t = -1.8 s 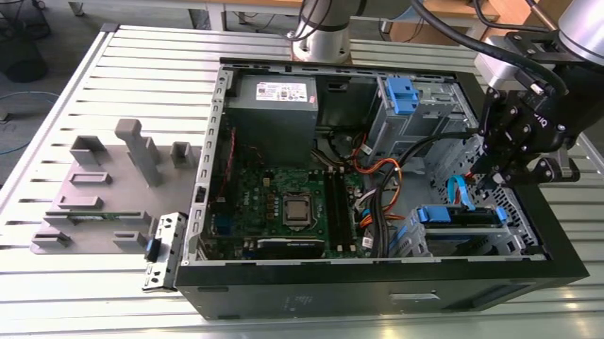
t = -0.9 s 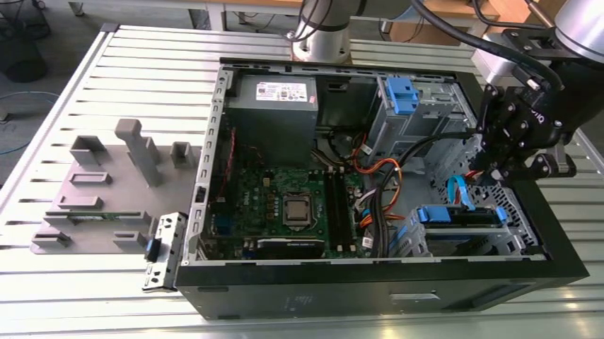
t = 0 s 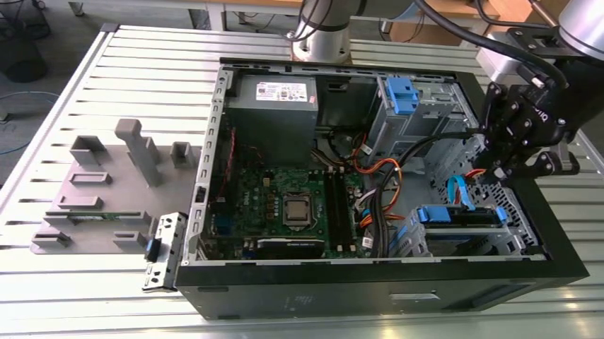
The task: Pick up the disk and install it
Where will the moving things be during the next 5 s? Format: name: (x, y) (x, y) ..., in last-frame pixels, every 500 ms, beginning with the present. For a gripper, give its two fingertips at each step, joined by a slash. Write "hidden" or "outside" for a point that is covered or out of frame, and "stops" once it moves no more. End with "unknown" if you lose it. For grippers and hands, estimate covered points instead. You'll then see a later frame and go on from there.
gripper: (482, 166)/(489, 180) (486, 166)/(493, 180) (489, 166)/(496, 180) (490, 166)/(497, 180) (490, 166)/(497, 180) (490, 165)/(498, 181) (488, 162)/(500, 184) stops

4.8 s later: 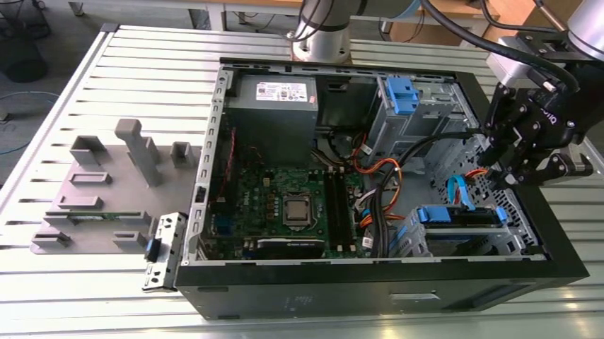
gripper: (487, 164)/(499, 186) (491, 164)/(503, 186) (496, 165)/(508, 186) (495, 166)/(507, 188) (495, 166)/(508, 188) (495, 167)/(507, 189) (495, 167)/(507, 189) (494, 168)/(507, 189) (494, 168)/(506, 189) (495, 169)/(506, 188) (498, 176)/(501, 181)

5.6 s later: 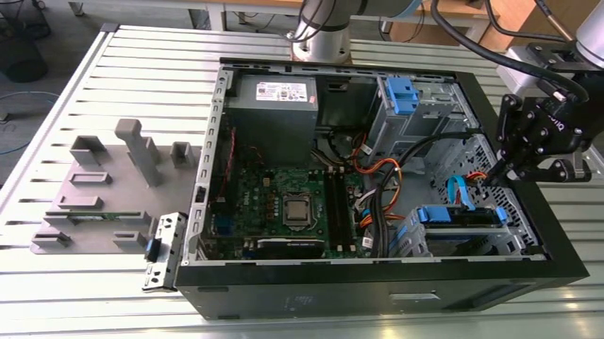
gripper: (498, 177)/(501, 181) (496, 177)/(498, 181) (493, 182)/(495, 186) (494, 187)/(496, 192) (496, 193)/(498, 197) stops

